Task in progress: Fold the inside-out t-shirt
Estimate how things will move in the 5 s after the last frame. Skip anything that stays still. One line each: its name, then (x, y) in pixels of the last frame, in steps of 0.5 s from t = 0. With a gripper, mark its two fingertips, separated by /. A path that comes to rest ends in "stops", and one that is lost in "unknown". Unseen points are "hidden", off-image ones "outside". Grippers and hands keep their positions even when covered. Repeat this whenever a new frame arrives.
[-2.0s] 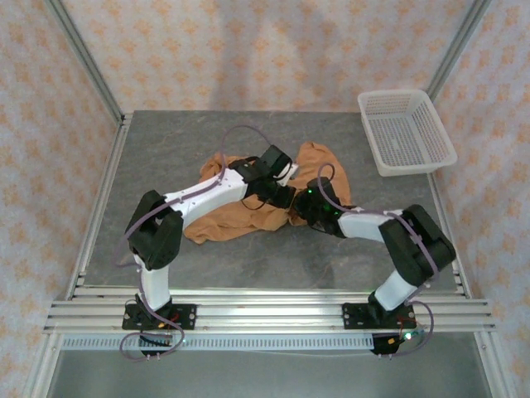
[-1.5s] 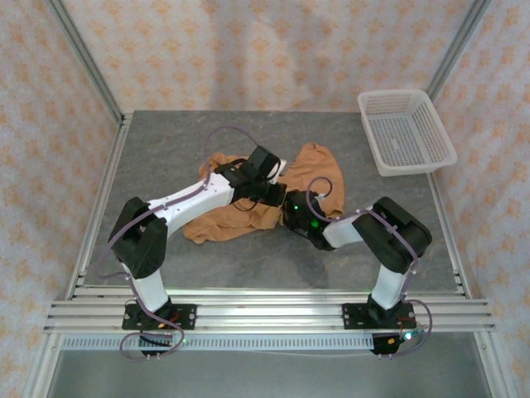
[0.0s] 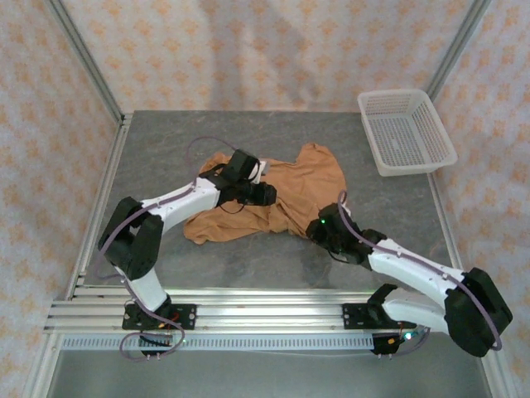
robot's left gripper: (266, 198)/(274, 198) (273, 215)/(283, 216) (278, 220)/(279, 220) (280, 218)/(280, 218) (283, 212)/(283, 212) (282, 211)/(283, 211) (276, 207)/(277, 207) (271, 210)/(271, 210) stops
robot's right gripper: (311, 229)/(317, 232) (293, 217)/(305, 220) (302, 212)/(302, 212) (322, 190)/(322, 190) (304, 197)/(304, 197) (290, 212)/(299, 215) (297, 205)/(297, 205) (316, 187)/(316, 187) (287, 214)/(294, 215) (285, 213)/(297, 213) (300, 199)/(300, 199)

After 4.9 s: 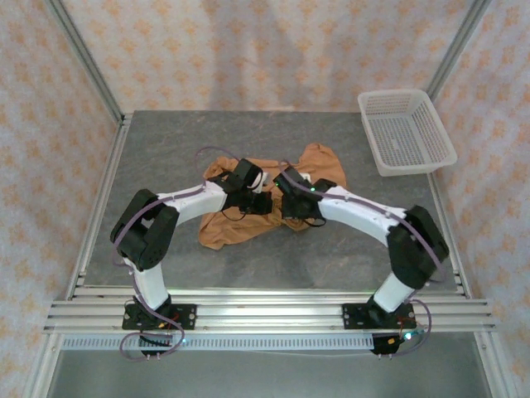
orange t-shirt: (270, 197) (282, 202) (282, 202) (282, 202) (282, 202) (286, 203) (302, 207) (302, 208) (302, 208) (301, 208) (303, 200)
robot's left gripper: (270, 209)/(271, 209) (279, 204)/(279, 204) (293, 215)/(293, 215) (295, 211)/(295, 211) (294, 214)/(295, 214) (295, 215)/(295, 215) (307, 212)/(307, 212) (292, 215)/(294, 215) (265, 210)/(276, 211) (259, 241)/(269, 242) (232, 208)/(233, 208)
robot's right gripper: (296, 209)/(296, 209) (327, 201)/(327, 202) (324, 202)/(326, 203) (308, 226)/(327, 231) (313, 218)/(323, 221) (317, 214)/(317, 214) (342, 222)/(343, 222) (332, 213)/(342, 217) (319, 218)/(333, 221) (325, 224)/(328, 224) (353, 174)/(353, 174)

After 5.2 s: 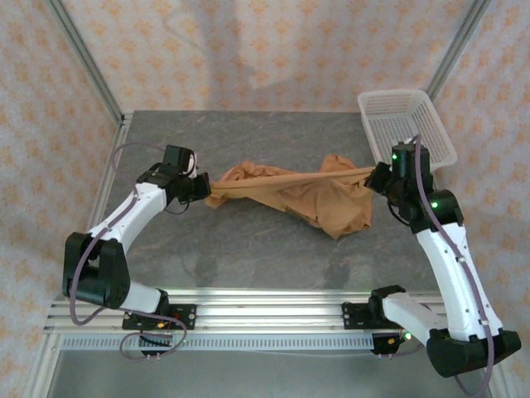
orange t-shirt: (305, 194) (296, 201) stops
robot's left gripper: (208, 191)/(208, 191) (212, 212)/(213, 212) (220, 215)/(220, 215) (222, 210)/(222, 210) (223, 212)/(223, 212) (224, 212)/(224, 212) (224, 211)/(225, 211) (225, 213)/(225, 213) (225, 216)/(225, 216) (224, 215)/(225, 214) (216, 204)/(216, 204)
robot's right gripper: (379, 173)/(379, 173) (357, 198)/(361, 200) (342, 202)/(352, 206) (352, 159)/(352, 159) (355, 206)/(361, 210) (346, 190)/(359, 196) (331, 208)/(338, 211) (346, 208)/(354, 212) (336, 192)/(349, 196) (338, 182)/(338, 182) (346, 162)/(346, 162)

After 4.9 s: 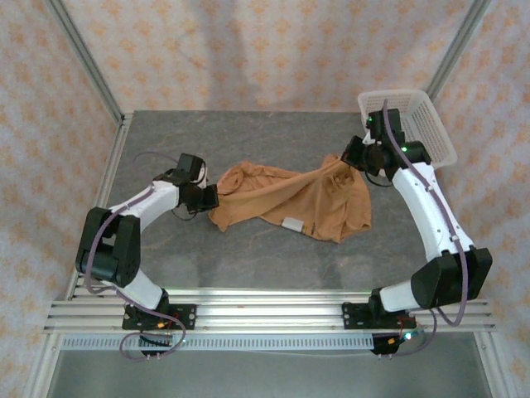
orange t-shirt: (298, 198) (298, 199) (298, 200) (298, 200) (298, 198) (284, 168) (270, 148) (276, 198) (278, 221) (278, 212) (279, 202)
robot's left gripper: (216, 204)/(216, 204) (216, 205)/(217, 205) (218, 206)/(218, 206) (218, 206)/(218, 206) (217, 204)/(217, 204) (190, 144)/(191, 143) (127, 114)/(127, 114) (189, 128)/(192, 127) (194, 155)/(209, 149) (220, 200)/(233, 195) (206, 160)/(219, 154)
robot's right gripper: (348, 157)/(348, 157) (327, 162)/(335, 167) (331, 178)/(339, 182) (320, 185)/(332, 189) (330, 173)/(330, 173) (351, 108)/(351, 108) (397, 95)/(397, 95) (340, 92)/(353, 98) (323, 144)/(337, 149) (320, 201)/(332, 206) (311, 150)/(323, 154)

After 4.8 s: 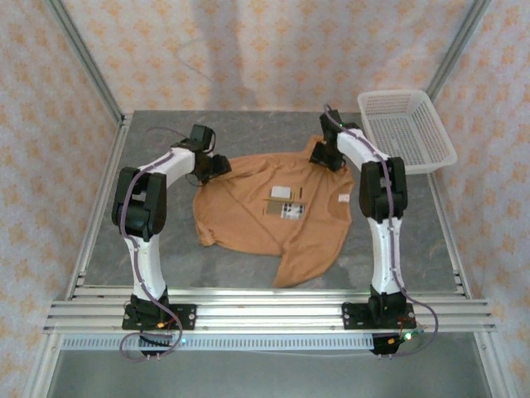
orange t-shirt: (278, 206) (281, 195) (282, 191) (281, 188) (281, 186) (284, 186) (285, 186) (285, 186) (285, 184) (284, 180) (282, 178)
robot's left gripper: (214, 176)/(227, 171) (202, 157)/(217, 153) (200, 171)/(213, 167) (209, 163)/(210, 163) (195, 130)/(199, 128) (179, 161)/(191, 156) (206, 214)/(217, 212) (210, 212)/(216, 211) (205, 202)/(206, 202) (187, 205)/(187, 204) (198, 200)/(198, 200)
robot's right gripper: (315, 164)/(326, 169) (301, 160)/(315, 163) (303, 167)/(317, 171) (310, 198)/(322, 202) (313, 200)/(323, 203) (309, 195)/(322, 199) (311, 208)/(324, 213) (310, 209)/(323, 214) (320, 218)/(328, 221) (330, 199)/(336, 201) (307, 229)/(322, 233)

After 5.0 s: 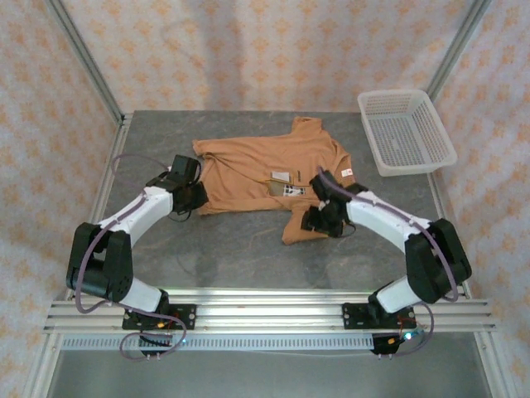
orange t-shirt: (282, 178) (282, 177) (282, 174) (278, 176) (277, 177) (277, 177) (277, 177) (277, 177) (277, 177) (277, 177) (273, 169)
robot's left gripper: (198, 200)/(198, 200) (198, 189)/(199, 188) (181, 177)/(182, 177) (193, 174)/(193, 173) (200, 184)/(200, 184) (203, 187)/(203, 187) (204, 186)/(204, 186) (194, 186)/(206, 184) (201, 204)/(212, 203) (199, 202)/(208, 202) (197, 194)/(198, 194)
robot's right gripper: (308, 228)/(322, 232) (303, 221)/(317, 226) (330, 215)/(330, 215) (343, 195)/(343, 195) (319, 176)/(331, 181) (320, 184)/(332, 192) (324, 180)/(324, 180) (332, 174)/(332, 174) stops

